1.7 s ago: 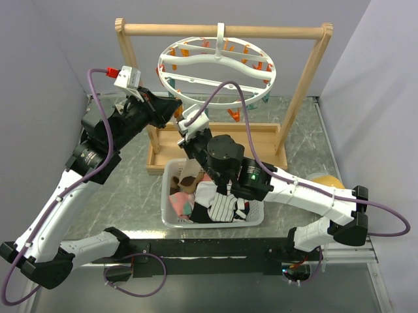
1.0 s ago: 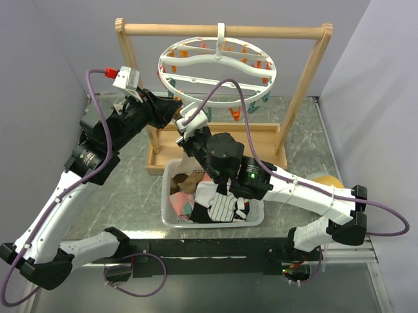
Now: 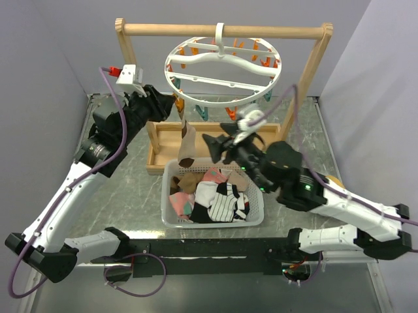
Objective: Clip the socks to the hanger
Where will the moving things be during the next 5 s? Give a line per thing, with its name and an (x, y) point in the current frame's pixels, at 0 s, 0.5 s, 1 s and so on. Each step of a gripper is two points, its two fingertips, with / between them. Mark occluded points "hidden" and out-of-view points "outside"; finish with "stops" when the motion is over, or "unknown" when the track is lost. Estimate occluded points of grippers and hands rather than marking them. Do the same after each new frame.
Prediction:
beige and brown sock: (187, 138) (186, 138) (186, 139) (185, 139) (184, 137) (183, 135) (181, 133) stops
robot's left gripper: (166, 96)/(174, 96) (143, 87)/(156, 87) (182, 118)/(189, 137) (196, 116)/(207, 129) (184, 100)/(202, 109) (174, 96)/(191, 104) (164, 93)/(175, 95) (155, 91)/(171, 92) (180, 113)/(190, 129) (196, 114)/(206, 124) (178, 102)/(189, 105)
robot's right gripper: (202, 134)/(219, 124) (220, 137)/(237, 128) (225, 144)/(242, 136) (231, 144)/(247, 136) (231, 146)/(247, 138) (228, 150)/(244, 141) (231, 149)/(247, 141) (243, 137)/(260, 129) (258, 113)/(281, 105) (249, 113)/(272, 105) (244, 119)/(265, 110)

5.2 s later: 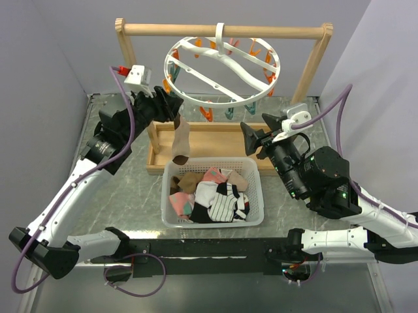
beige and brown sock: (181, 132) (179, 125) (177, 116) (176, 110) (174, 105) (176, 102) (178, 100) (179, 100) (179, 100) (181, 99) (183, 95)
robot's left gripper: (169, 96)/(182, 98) (158, 88)/(171, 88) (150, 90)/(171, 90) (163, 108)/(182, 118) (173, 111)/(189, 122) (172, 101)/(189, 111) (172, 98)/(189, 106) (174, 95)/(189, 101) (176, 95)/(186, 99) (179, 95)/(181, 95) (179, 95)/(180, 96)
robot's right gripper: (241, 122)/(262, 113) (241, 123)/(260, 114) (242, 117)/(263, 107) (234, 112)/(256, 101) (234, 113)/(256, 102) (232, 114)/(254, 103) (232, 116)/(253, 105) (231, 117)/(252, 107) (231, 117)/(250, 108) (232, 117)/(249, 108) (232, 125)/(248, 115)

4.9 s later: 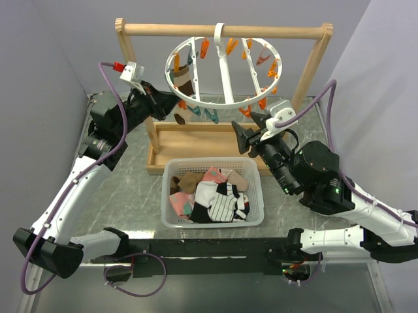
beige and brown sock: (184, 94) (180, 100) (178, 100) (177, 101) (176, 100) (175, 102) stops
white sock with black stripes: (223, 203) (223, 203) (223, 203) (223, 203) (223, 203) (223, 203) (223, 203) (223, 203) (223, 201) (219, 192) (202, 196)
robot's right gripper: (233, 120)/(249, 112) (211, 179)/(226, 168) (229, 199)/(246, 197) (226, 191)/(235, 191) (226, 185)/(230, 185) (223, 188)/(234, 189) (224, 187)/(230, 187) (229, 186)/(240, 187) (234, 187)/(234, 187) (220, 169)/(220, 169) (185, 176)/(192, 172)

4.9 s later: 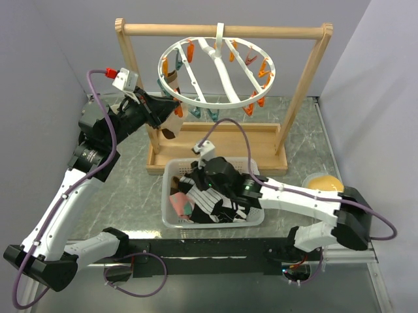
beige and brown sock: (174, 104) (174, 103) (175, 105) (175, 104) (175, 104) (176, 104) (175, 105) (175, 105) (175, 106) (177, 112) (178, 118)
robot's left gripper: (176, 101)/(177, 101) (175, 101)/(176, 101) (175, 101)/(176, 102) (175, 101)/(176, 102) (175, 102)/(175, 102) (174, 101)/(174, 102) (173, 101)/(174, 102) (171, 103)/(172, 103) (171, 103)/(172, 103) (171, 106)/(171, 106) (170, 106)/(170, 106)
robot's right gripper: (191, 175)/(194, 173) (181, 180)/(192, 172) (185, 183)/(196, 177) (186, 189)/(194, 185) (188, 186)/(197, 182) (191, 182)/(191, 182) (187, 184)/(187, 184) (181, 190)/(190, 184) (176, 187)/(186, 181) (176, 189)/(184, 185) (186, 186)/(187, 185)

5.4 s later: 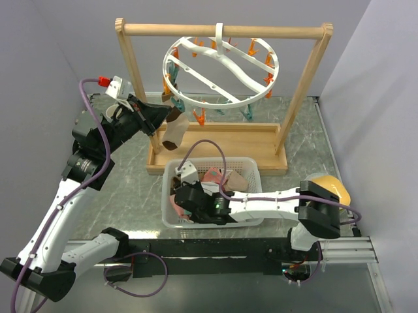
white sock with black stripes: (199, 202) (199, 203) (200, 204) (202, 205) (204, 206) (205, 208) (202, 209) (201, 210) (200, 210) (200, 205) (197, 183)
robot's right gripper: (182, 193)/(190, 188) (177, 191)/(182, 188) (187, 189)/(187, 189) (198, 190)/(198, 190) (206, 204)/(212, 201) (196, 205)/(208, 197) (182, 206)/(193, 196) (184, 216)/(193, 204) (187, 210)/(194, 201) (191, 193)/(191, 193) (183, 158)/(183, 158)

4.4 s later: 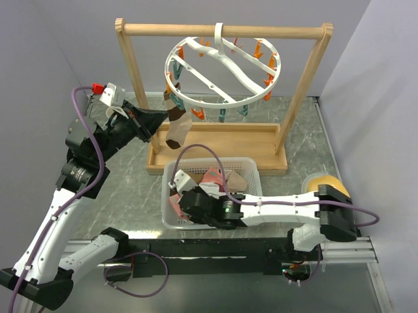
beige and brown sock: (177, 116) (177, 116) (177, 116) (177, 116) (177, 116) (178, 113) (181, 106) (182, 102) (175, 108) stops
white sock with black stripes: (201, 207) (197, 186) (198, 168) (215, 165) (224, 169) (227, 172) (228, 176) stops
robot's left gripper: (167, 112)/(167, 112) (167, 113)/(167, 113) (164, 107)/(176, 112) (170, 107)/(181, 112) (186, 115)/(195, 123) (187, 103)/(199, 109) (173, 99)/(183, 100) (165, 98)/(185, 102) (167, 133)/(179, 144) (146, 146)/(162, 153) (146, 165)/(147, 165)
robot's right gripper: (191, 195)/(191, 195) (184, 164)/(184, 164) (189, 143)/(189, 143) (211, 148)/(211, 148) (223, 150)/(223, 150) (226, 156)/(226, 156) (226, 158)/(226, 158) (225, 161)/(225, 161) (226, 161)/(226, 161) (230, 156)/(230, 156) (228, 157)/(228, 157)

